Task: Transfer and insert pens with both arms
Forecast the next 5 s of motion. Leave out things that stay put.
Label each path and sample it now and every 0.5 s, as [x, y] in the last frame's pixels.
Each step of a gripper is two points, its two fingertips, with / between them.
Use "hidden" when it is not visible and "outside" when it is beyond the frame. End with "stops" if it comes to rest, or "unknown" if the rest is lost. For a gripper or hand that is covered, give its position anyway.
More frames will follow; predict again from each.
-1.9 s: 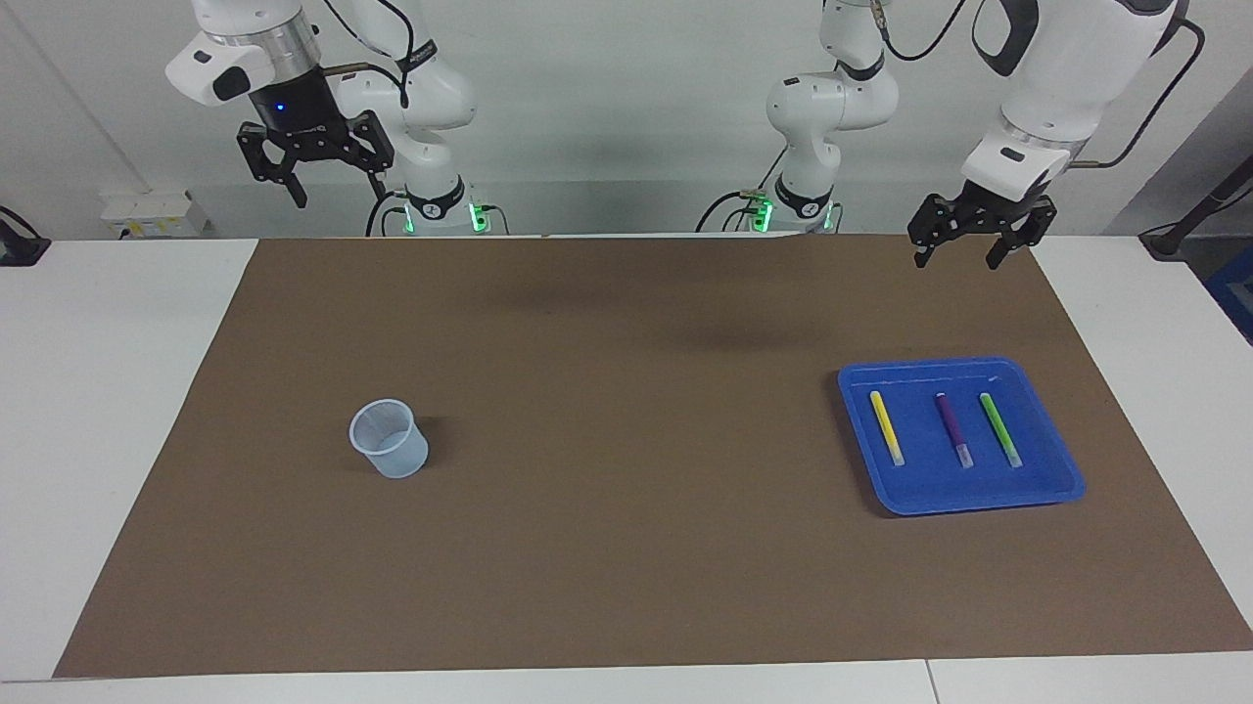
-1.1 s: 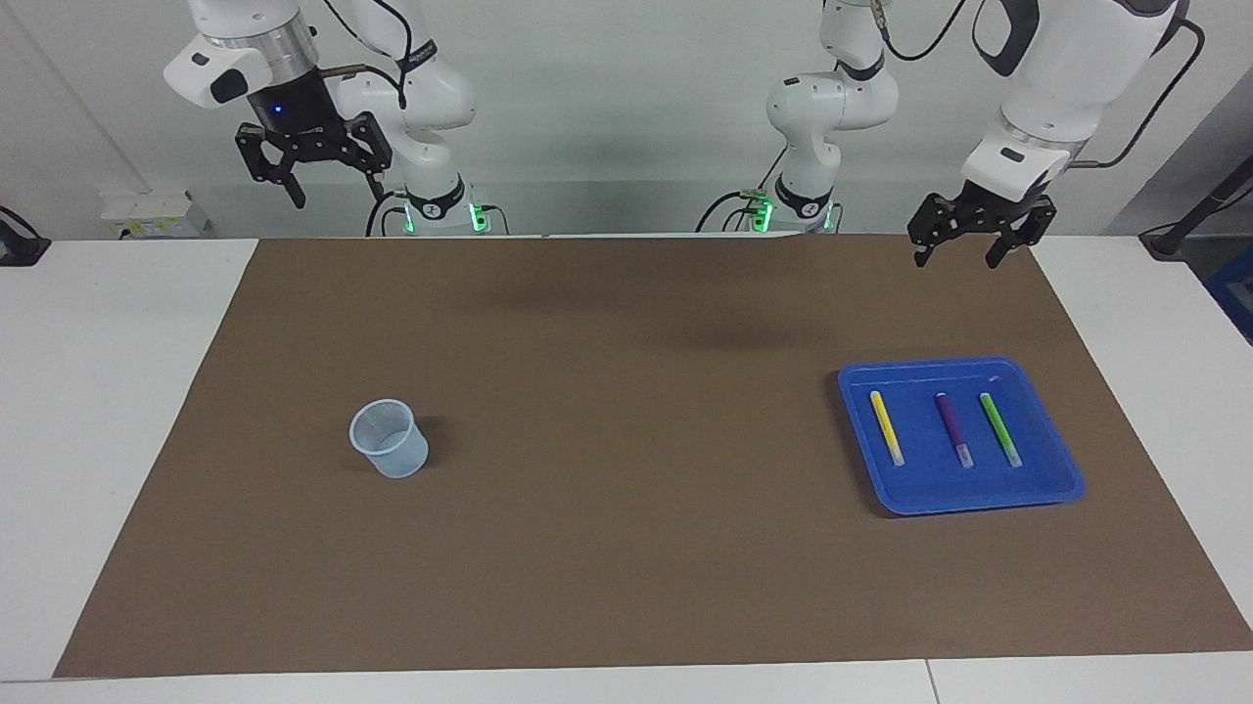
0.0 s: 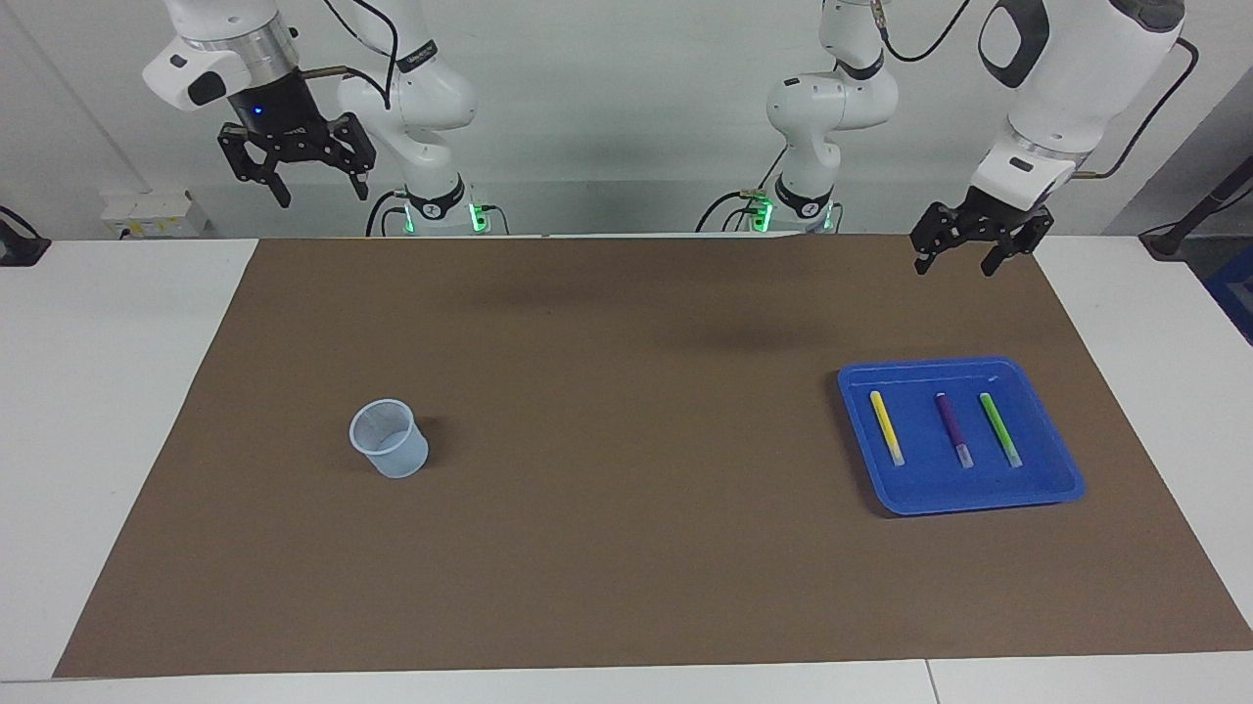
yellow pen: [887, 428] [887, 428] [887, 428] [887, 428] [887, 428] [887, 428] [887, 428] [887, 428] [886, 428] [897, 431] [920, 434]
robot's left gripper: [925, 269]/[987, 269] [929, 319]/[986, 319] [927, 376]/[981, 374] [914, 413]/[961, 410] [901, 436]/[944, 432] [885, 435]/[922, 431] [880, 433]/[912, 430] [878, 430]/[902, 428] [878, 429]/[894, 428] [881, 429]/[889, 429] [922, 440]/[932, 440]
robot's right gripper: [290, 201]/[363, 195] [282, 204]/[355, 193] [273, 204]/[347, 193] [272, 204]/[346, 192] [264, 196]/[337, 181] [246, 197]/[319, 179] [272, 223]/[345, 202] [312, 251]/[382, 230] [317, 254]/[386, 234] [334, 255]/[402, 235] [343, 254]/[411, 235]

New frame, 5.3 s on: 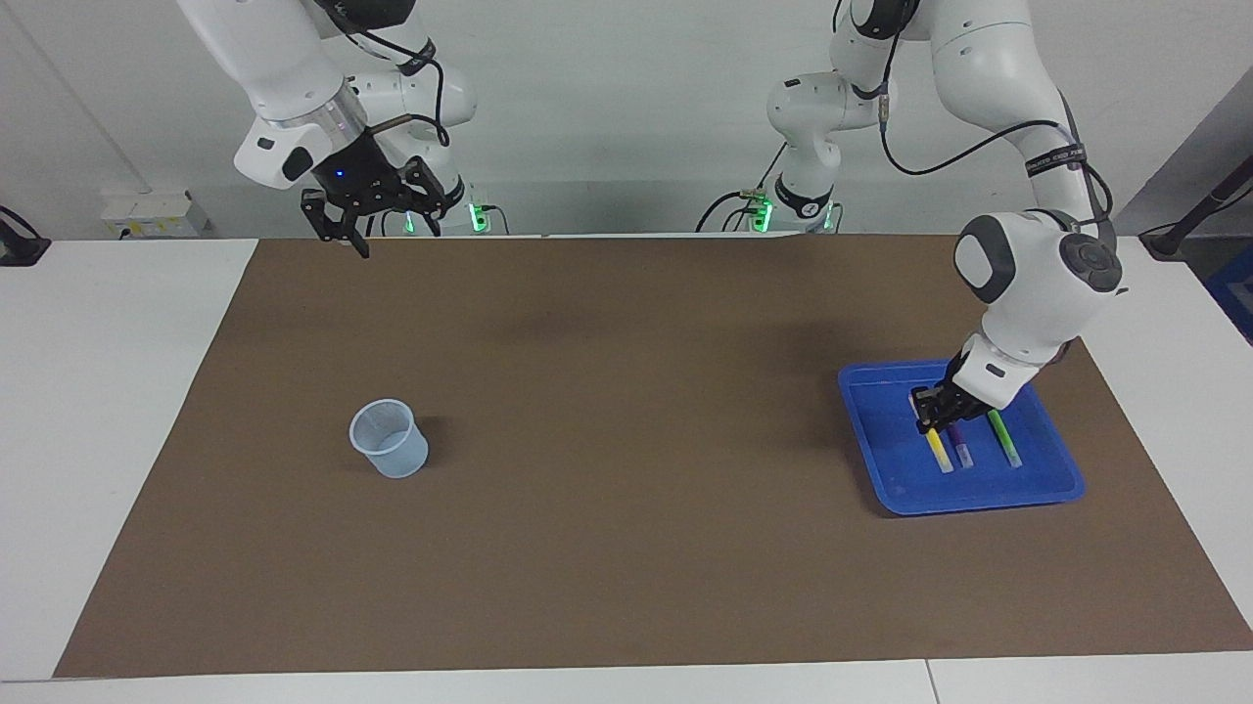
yellow pen: [932, 434] [887, 410] [838, 393] [786, 377] [748, 367] [718, 355] [691, 341] [679, 334] stops
robot's left gripper: [924, 431]/[934, 431] [882, 409]/[887, 405] [839, 390]/[843, 384] [782, 382]/[784, 374] [739, 371]/[740, 362] [708, 361]/[709, 351] [686, 348]/[687, 338] stops
robot's right gripper: [369, 252]/[434, 232] [440, 266]/[500, 250] [512, 289]/[565, 276] [608, 312]/[657, 295] [656, 324]/[705, 306] [659, 325]/[708, 306] [654, 339]/[699, 323] [655, 338]/[686, 327] [660, 337]/[684, 328] stops

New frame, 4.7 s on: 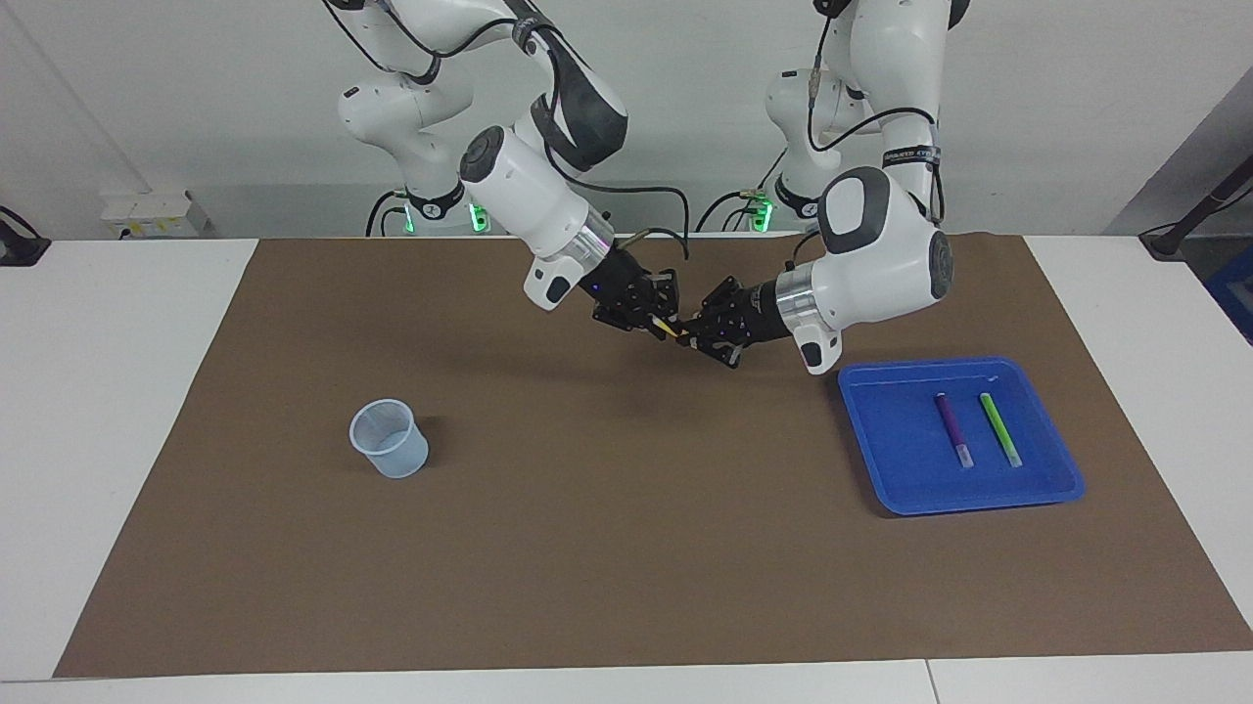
yellow pen: [677, 332] [673, 332] [659, 335] [614, 344] [473, 366] [369, 387] [354, 407] [368, 426] [375, 434] [392, 438] [392, 438]
robot's left gripper: [681, 343]/[682, 334] [681, 343]/[682, 334] [681, 354]/[684, 315] [700, 347]/[716, 303] [712, 342]/[738, 304] [714, 339]/[751, 309] [757, 343]/[804, 325] [815, 353]/[867, 346] [842, 357]/[896, 359] [892, 372]/[948, 377] [923, 394]/[980, 398]
robot's right gripper: [665, 335]/[679, 330] [667, 335]/[677, 331] [648, 331]/[658, 327] [595, 347]/[607, 344] [453, 369]/[466, 365] [346, 382]/[360, 378] [344, 404]/[358, 400] [355, 421]/[368, 418] [347, 423]/[382, 414] [315, 366]/[383, 349] [333, 298]/[397, 275]

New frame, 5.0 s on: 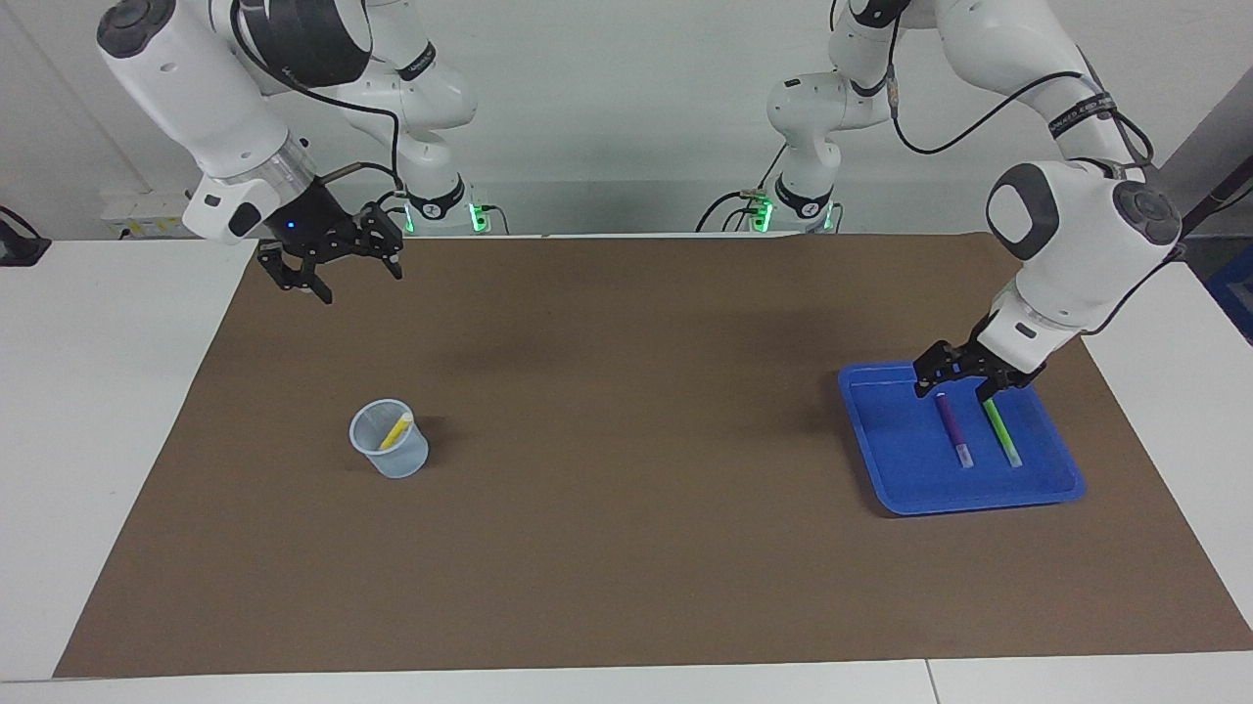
purple pen: [953, 430] [953, 430] [953, 430] [953, 430] [953, 430] [953, 430] [953, 430] [952, 429] [957, 423] [948, 408] [901, 392]
robot's left gripper: [921, 392]/[978, 396] [947, 419]/[998, 418] [948, 434]/[987, 431] [941, 433]/[969, 430] [942, 432]/[968, 429] [944, 431]/[966, 429] [946, 430]/[962, 428] [946, 428]/[959, 427] [950, 426]/[958, 425] [948, 403]/[956, 403] [889, 389]/[895, 387]
robot's right gripper: [332, 299]/[396, 276] [344, 290]/[407, 265] [358, 288]/[420, 263] [368, 287]/[429, 263] [371, 287]/[432, 263] [365, 289]/[426, 266] [359, 291]/[420, 269] stops

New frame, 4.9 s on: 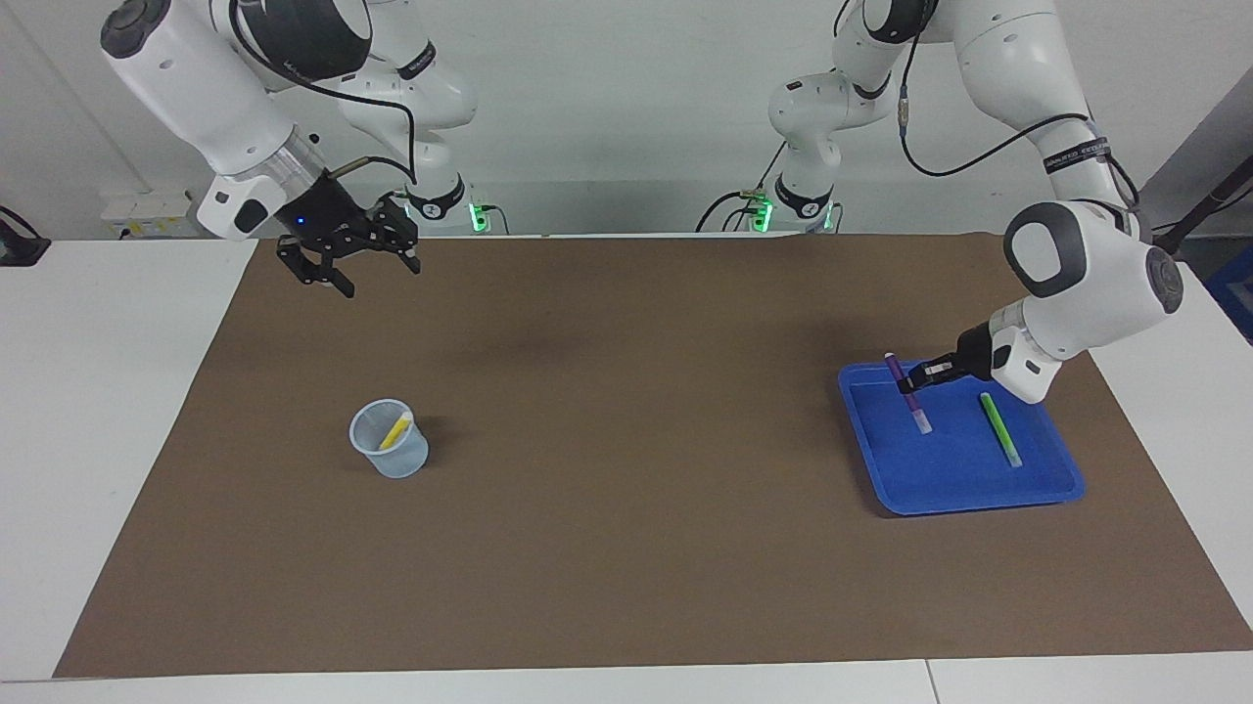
purple pen: [908, 393] [865, 386] [802, 373] [748, 373] [716, 367] [692, 359] [675, 354] stops
robot's left gripper: [901, 390]/[907, 388] [844, 384]/[849, 379] [799, 376]/[800, 368] [743, 379]/[744, 370] [717, 374]/[717, 365] [687, 362]/[688, 353] [674, 358]/[675, 349] stops
robot's right gripper: [355, 292]/[416, 270] [404, 302]/[461, 281] [504, 324]/[557, 307] [599, 332]/[650, 315] [633, 341]/[685, 322] [644, 360]/[694, 343] [654, 360]/[685, 350] [635, 347]/[662, 338] [637, 345]/[662, 337] stops

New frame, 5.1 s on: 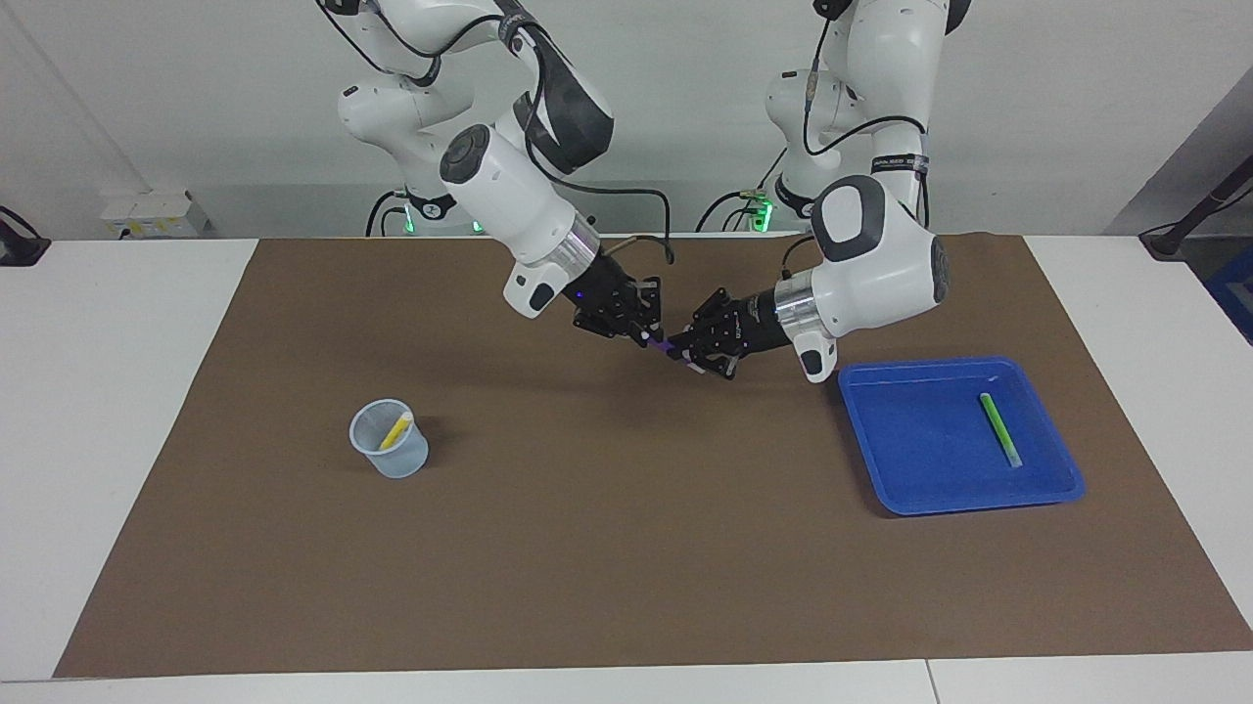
purple pen: [675, 354] [658, 354] [576, 358] [489, 361] [376, 353] [349, 373] [355, 396] [362, 414] [378, 431] [389, 431] [392, 430]
robot's left gripper: [672, 357]/[672, 347] [673, 353]/[673, 352] [674, 360]/[675, 342] [699, 345]/[713, 300] [747, 340]/[786, 315] [809, 353]/[856, 351] [931, 389]/[984, 391] [991, 399]/[1048, 396] [1007, 428]/[1059, 422] [995, 441]/[1042, 437] [993, 440]/[1036, 435]
robot's right gripper: [645, 342]/[661, 337] [647, 342]/[658, 339] [624, 351]/[635, 348] [482, 352]/[493, 348] [353, 335]/[367, 330] [330, 360]/[344, 354] [339, 387]/[352, 382] [345, 404]/[358, 399] [331, 414]/[375, 399] [299, 373]/[365, 349] [269, 295]/[338, 274]

